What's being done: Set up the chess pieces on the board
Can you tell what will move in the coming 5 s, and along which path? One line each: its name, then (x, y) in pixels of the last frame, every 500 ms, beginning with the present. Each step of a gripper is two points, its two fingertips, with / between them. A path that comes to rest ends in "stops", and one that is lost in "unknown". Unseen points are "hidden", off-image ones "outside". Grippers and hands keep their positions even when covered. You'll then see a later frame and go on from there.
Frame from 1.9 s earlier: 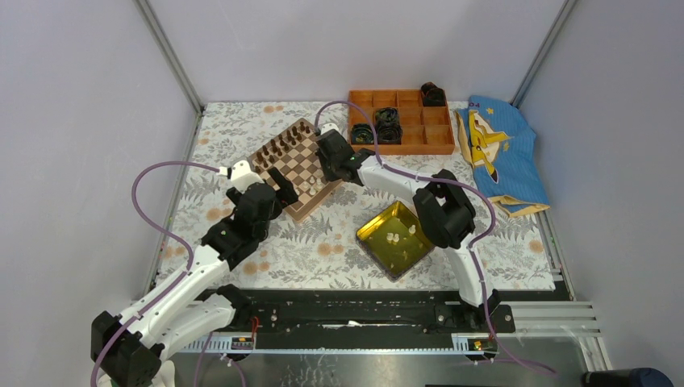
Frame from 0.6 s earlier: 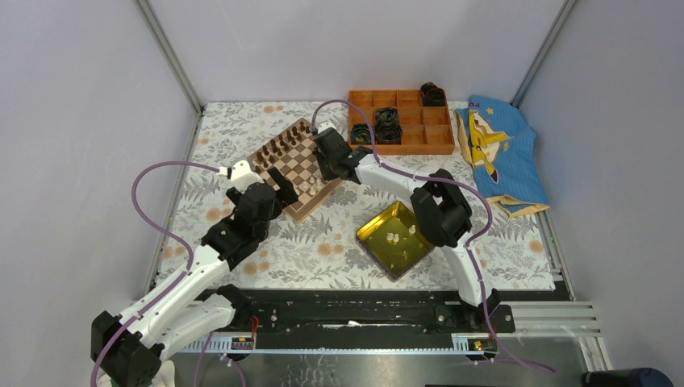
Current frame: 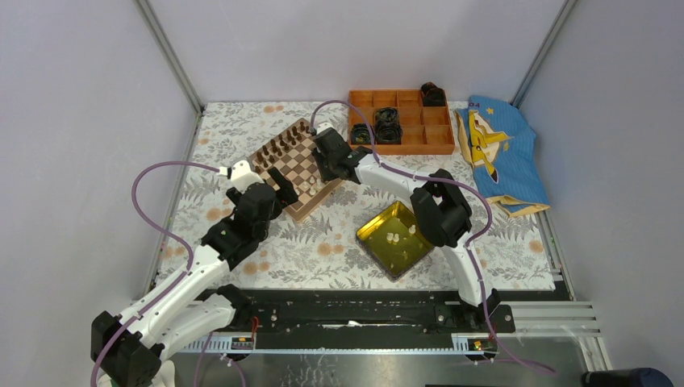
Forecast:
robot's right gripper: (323, 174)/(328, 172) (322, 174)/(328, 172) (327, 176)/(333, 173) (352, 185)/(362, 181) (380, 224)/(392, 219) (386, 234)/(399, 230) (386, 235)/(397, 231) (388, 234)/(393, 232) stops

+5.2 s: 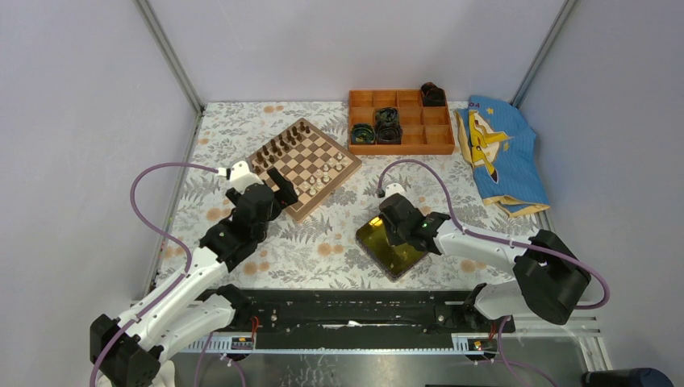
robot's left gripper: (263, 195)/(290, 182) (263, 195)/(290, 182) (263, 194)/(289, 181) (258, 190)/(285, 177) (232, 153)/(261, 137) (223, 150)/(253, 135) stops
robot's right gripper: (391, 233)/(391, 233) (385, 221)/(385, 221) (372, 209)/(372, 209) (337, 195)/(337, 195) (308, 189)/(308, 189) (301, 194)/(301, 194) (302, 193)/(302, 193) (302, 193)/(302, 193) (302, 193)/(303, 192) (300, 195)/(305, 191) (303, 195)/(312, 188)

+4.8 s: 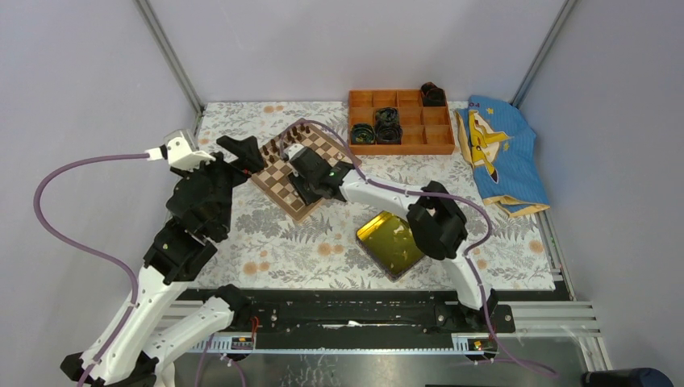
robot's left gripper: (222, 152)/(252, 136) (226, 151)/(257, 136) (240, 157)/(271, 145) (242, 161)/(273, 150) stops
robot's right gripper: (303, 198)/(311, 192) (316, 197)/(329, 187) (376, 210)/(389, 205) (406, 211)/(419, 209) (408, 219)/(416, 218) (410, 225)/(417, 224) (411, 224)/(418, 224) (410, 225)/(416, 225) (413, 225)/(413, 225) (406, 215)/(406, 215) (379, 184)/(379, 184)

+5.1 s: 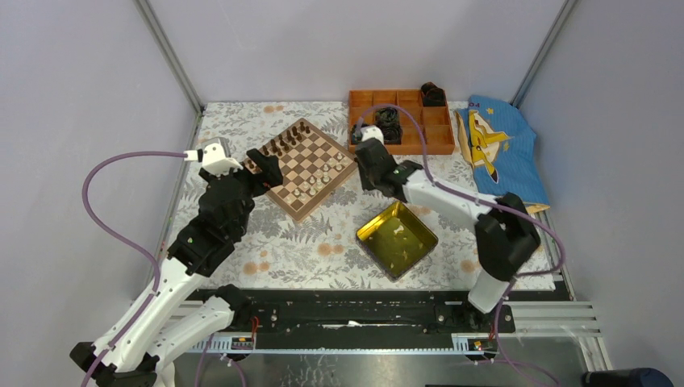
robot's left gripper: (244, 166)/(274, 155) (246, 167)/(276, 156) (246, 166)/(277, 156) (247, 166)/(277, 156) (246, 166)/(276, 156) (247, 166)/(277, 156) (248, 167)/(278, 156) (248, 166)/(278, 156) (246, 167)/(275, 156) (289, 168)/(318, 171) (369, 200)/(392, 223)
robot's right gripper: (368, 178)/(368, 178) (341, 161)/(341, 161) (337, 166)/(337, 166) (334, 168)/(334, 168) (333, 170)/(333, 170) (331, 171)/(334, 170) (330, 172)/(334, 170) (333, 175)/(338, 173) (343, 181)/(349, 178) (380, 183)/(403, 178) (436, 147)/(461, 153)

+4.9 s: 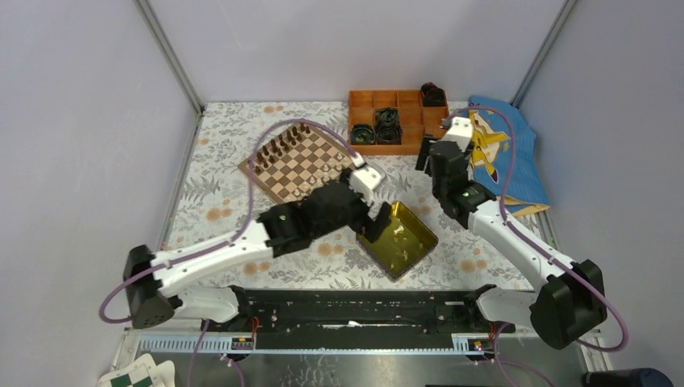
robot's left gripper: (365, 195)/(389, 216) (376, 218)/(395, 240) (387, 224)/(399, 239) (386, 213)/(397, 227) (385, 217)/(395, 229) (391, 221)/(395, 225) (393, 222)/(393, 222) (395, 210)/(396, 211) (357, 223)/(358, 224) (338, 229)/(339, 230) (326, 230)/(327, 231)
robot's right gripper: (427, 151)/(452, 156) (447, 135)/(470, 144) (445, 133)/(467, 142) (440, 132)/(462, 140) (439, 132)/(460, 140) (438, 133)/(460, 141) (439, 134)/(461, 142) (436, 137)/(458, 144) (423, 143)/(445, 148) (420, 148)/(442, 153) (403, 173)/(408, 173)

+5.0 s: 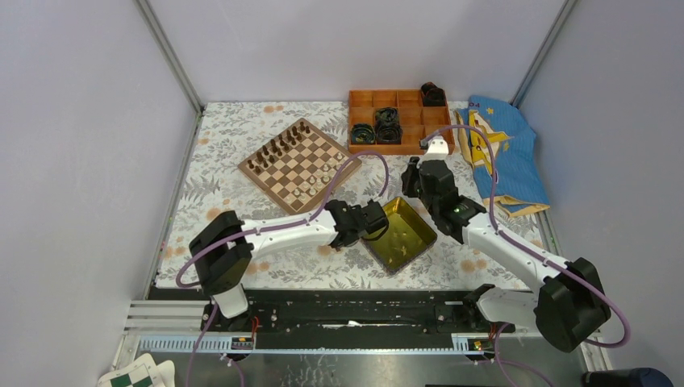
gold square tin: (397, 235) (397, 235) (397, 235) (397, 235) (402, 231) (414, 221) (420, 214) stops
robot's left gripper: (326, 231)/(327, 231) (326, 238)/(327, 239) (329, 237)/(330, 238) (329, 237)/(330, 239) (329, 237)/(330, 239) (330, 237)/(331, 239) (333, 236)/(335, 240) (334, 234)/(337, 238) (332, 225)/(342, 237) (331, 238)/(341, 244) (333, 232)/(342, 237)
robot's right gripper: (404, 175)/(407, 175) (404, 202)/(404, 202) (402, 209)/(402, 209) (404, 207)/(404, 207) (410, 203)/(410, 203) (421, 190)/(421, 190) (431, 180)/(431, 180) (432, 178)/(432, 178) (426, 172)/(432, 174) stops

